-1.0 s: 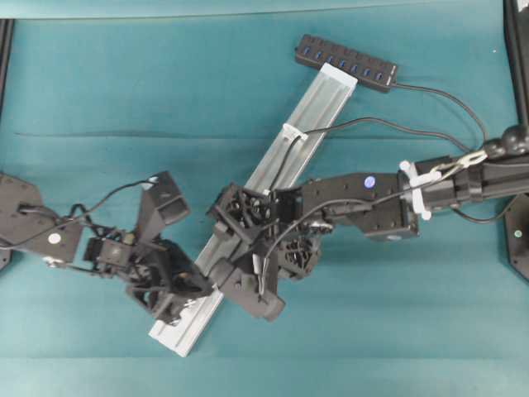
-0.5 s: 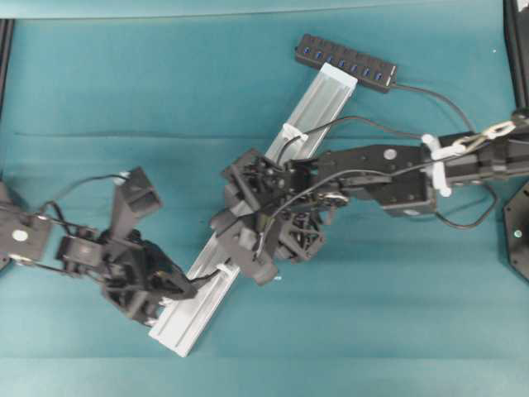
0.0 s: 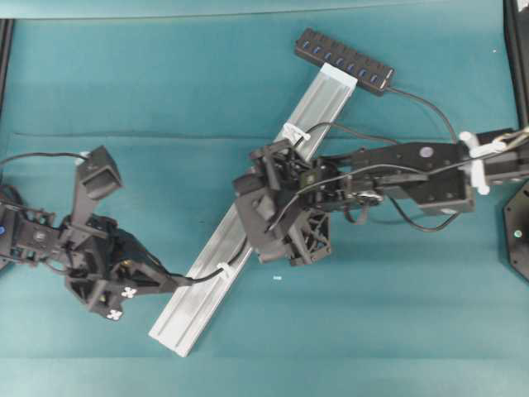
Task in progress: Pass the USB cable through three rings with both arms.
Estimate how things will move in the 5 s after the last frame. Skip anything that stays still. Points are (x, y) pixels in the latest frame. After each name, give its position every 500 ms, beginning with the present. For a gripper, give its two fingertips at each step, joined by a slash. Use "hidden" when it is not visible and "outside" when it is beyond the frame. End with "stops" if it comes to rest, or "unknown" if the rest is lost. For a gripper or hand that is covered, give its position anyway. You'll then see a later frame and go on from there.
robot's left gripper: (174, 279)/(175, 283) (167, 278)/(169, 282) (167, 278)/(168, 282) (164, 276)/(166, 280) (158, 262)/(169, 292) (156, 253)/(166, 290) (161, 214)/(159, 266) (151, 166)/(146, 224) (119, 144)/(109, 207) (111, 138)/(101, 203) (110, 138)/(100, 203)
robot's right gripper: (256, 240)/(239, 192) (261, 238)/(246, 187) (260, 237)/(246, 186) (260, 237)/(246, 186) (258, 236)/(245, 184) (259, 224)/(253, 168) (316, 191)/(320, 133) (394, 163)/(402, 107) (444, 167)/(449, 111) (454, 167)/(460, 111) (470, 164)/(474, 106)

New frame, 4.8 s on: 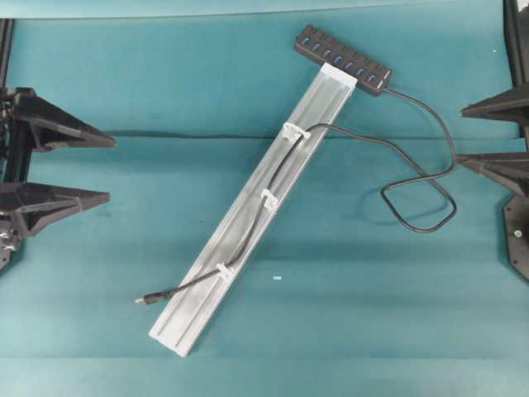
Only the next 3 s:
robot's left gripper: (111, 138)/(100, 203) (111, 138)/(101, 204) (112, 142)/(103, 206) (103, 143)/(93, 208) (98, 141)/(87, 206) (97, 139)/(85, 205) (93, 138)/(81, 204)
robot's right gripper: (466, 164)/(470, 107) (464, 174)/(469, 118) (461, 179)/(466, 129) (464, 177)/(467, 126) (470, 176)/(472, 124) (475, 173)/(477, 120) (478, 172)/(480, 119)

